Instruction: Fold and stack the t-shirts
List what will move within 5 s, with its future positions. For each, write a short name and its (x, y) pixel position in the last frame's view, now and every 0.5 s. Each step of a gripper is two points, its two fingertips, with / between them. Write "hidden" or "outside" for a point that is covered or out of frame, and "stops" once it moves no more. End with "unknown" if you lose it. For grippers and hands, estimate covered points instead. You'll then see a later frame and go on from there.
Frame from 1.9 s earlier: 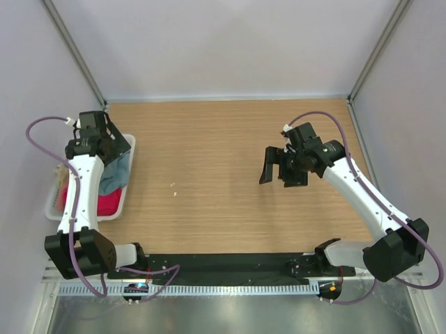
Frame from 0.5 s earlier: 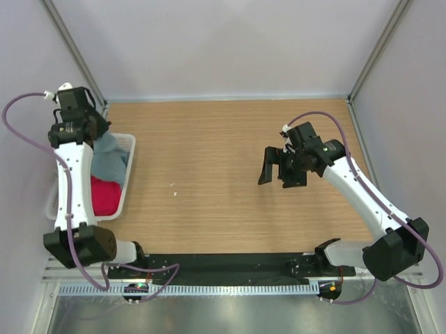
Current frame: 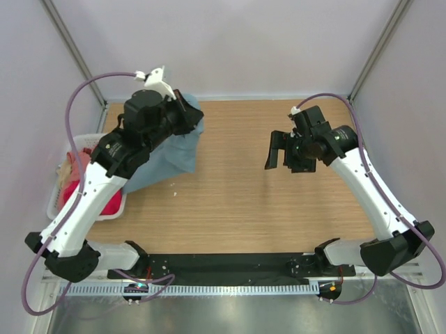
blue-grey t-shirt: (169, 150) (189, 172) (174, 143) (197, 164) (221, 186) (226, 191) (226, 191) (227, 191) (240, 198) (245, 200) (245, 200)
robot's left gripper: (201, 111)/(201, 111) (252, 158)/(252, 158) (212, 100)/(212, 100) (158, 60)/(158, 60) (244, 143)/(261, 145) (184, 150)/(204, 149) (170, 185)/(190, 181) (170, 188)/(190, 184) (170, 183)/(190, 179) (163, 182)/(184, 179) (161, 191)/(182, 189)
robot's right gripper: (267, 167)/(291, 171) (282, 166)/(309, 170) (289, 164)/(318, 169) (283, 165)/(310, 170) (284, 163)/(312, 168) (257, 181)/(277, 184) (237, 189)/(253, 187) (273, 164)/(273, 164) (302, 212)/(313, 215) (249, 167)/(263, 167) (234, 175)/(242, 175)

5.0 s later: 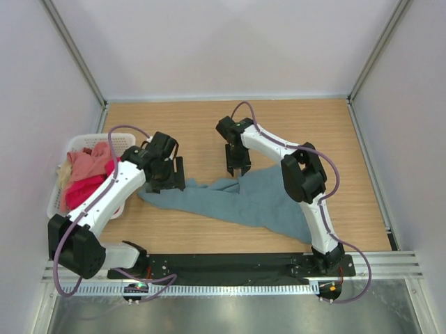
blue-grey t-shirt: (245, 200) (245, 200) (245, 200) (245, 202) (245, 202) (245, 202) (245, 202) (255, 182) (264, 157) (259, 159) (263, 173)
robot's left gripper: (161, 191)/(182, 188) (160, 191)/(181, 188) (159, 191)/(180, 187) (162, 186)/(181, 181) (175, 186)/(194, 180) (179, 183)/(198, 181) (181, 178)/(193, 178) (188, 160)/(188, 160) (174, 77)/(174, 77) (186, 155)/(186, 155) (196, 214)/(198, 213)
robot's right gripper: (234, 175)/(242, 174) (234, 173)/(242, 173) (241, 173)/(241, 173) (275, 176)/(275, 176) (300, 230)/(300, 230) (292, 232)/(292, 232) (294, 227)/(294, 227) (296, 197)/(296, 197) (304, 79)/(304, 79) (301, 158)/(301, 158) (301, 212)/(301, 212)

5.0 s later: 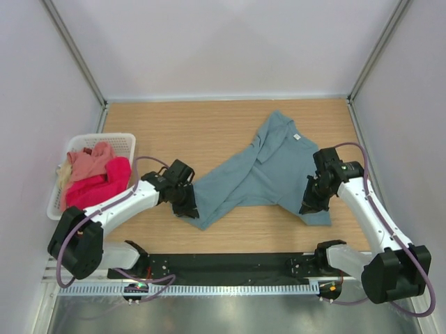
blue-grey t-shirt: (263, 175) (262, 176) (262, 176) (262, 176) (260, 172) (255, 160) (251, 155) (254, 184) (254, 192) stops
robot's left gripper: (195, 216)/(198, 215) (189, 217)/(201, 213) (182, 232)/(194, 226) (183, 238)/(194, 232) (189, 232)/(189, 232) (186, 185)/(187, 185) (162, 143)/(162, 143) (160, 184)/(161, 184) (163, 187)/(163, 187) stops
robot's right gripper: (301, 212)/(301, 212) (300, 212)/(300, 212) (299, 212)/(299, 212) (299, 211)/(299, 211) (300, 210)/(300, 210) (317, 154)/(317, 154) (329, 116)/(329, 116) (257, 230)/(265, 231) (286, 211)/(295, 217) (291, 212)/(301, 216) (290, 215)/(297, 218)

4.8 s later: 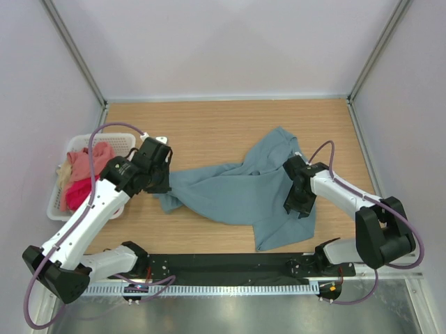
blue-grey t-shirt: (254, 192) (254, 192) (254, 192) (254, 192) (254, 192) (254, 192) (254, 192) (254, 192) (251, 187) (243, 172) (267, 167)
robot's left gripper: (166, 188)/(166, 188) (165, 188)/(165, 188) (165, 188)/(165, 188) (166, 190)/(166, 190) (166, 190)/(166, 190) (166, 190)/(167, 190) (167, 191)/(167, 191) (167, 191)/(167, 191) (167, 191)/(167, 191) (158, 168)/(158, 168) (142, 145)/(142, 145)
robot's right gripper: (290, 213)/(299, 217) (290, 218)/(297, 222) (294, 219)/(299, 221) (293, 217)/(298, 219) (293, 219)/(295, 220) (295, 219)/(295, 219) (290, 218)/(298, 221) (296, 218)/(298, 219) (301, 207)/(301, 207) (335, 132)/(335, 132) (443, 105)/(443, 105)

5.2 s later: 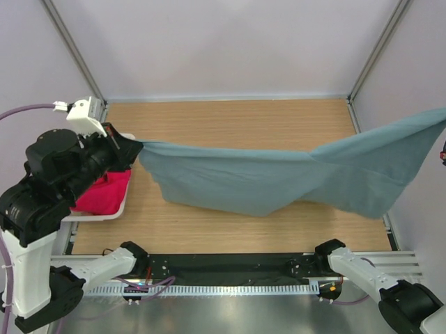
blue-grey t-shirt: (296, 174) (283, 194) (254, 200) (248, 196) (241, 204) (245, 195) (247, 149) (260, 98) (240, 197) (229, 220) (239, 199)
robot's left gripper: (140, 142)/(140, 142) (94, 142)/(95, 142) (75, 124)/(75, 125) (29, 143)/(29, 143) (32, 136)/(33, 136) (172, 84)/(172, 84) (178, 82)/(178, 82) (115, 74)/(115, 74) outside (147, 99)/(147, 99) (192, 110)/(192, 110)
robot's right gripper: outside outside outside outside outside (350, 65)/(350, 65) (330, 71)/(330, 71) (404, 38)/(404, 38) outside (339, 84)/(339, 84) (318, 118)/(318, 118)

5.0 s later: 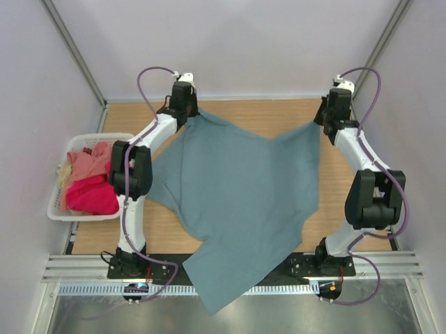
blue-grey t-shirt: (240, 197) (244, 190) (248, 182) (246, 187) (244, 192) stops
robot's left gripper: (194, 108)/(194, 108) (197, 105)/(197, 105) (194, 101)/(194, 101) (194, 104)/(194, 104) (194, 121)/(194, 121) (189, 113)/(189, 113) (183, 123)/(184, 123) (171, 132)/(182, 133) (174, 134)/(186, 133) (188, 133)/(195, 131) (197, 148)/(205, 146)
robot's right gripper: (321, 116)/(321, 116) (339, 98)/(339, 98) (336, 95)/(336, 95) (332, 133)/(332, 133) (331, 159)/(331, 159) (325, 176)/(325, 176) (313, 184)/(313, 184) (309, 195)/(309, 195) (301, 185)/(313, 191) (320, 168)/(330, 177) (308, 163)/(319, 171)

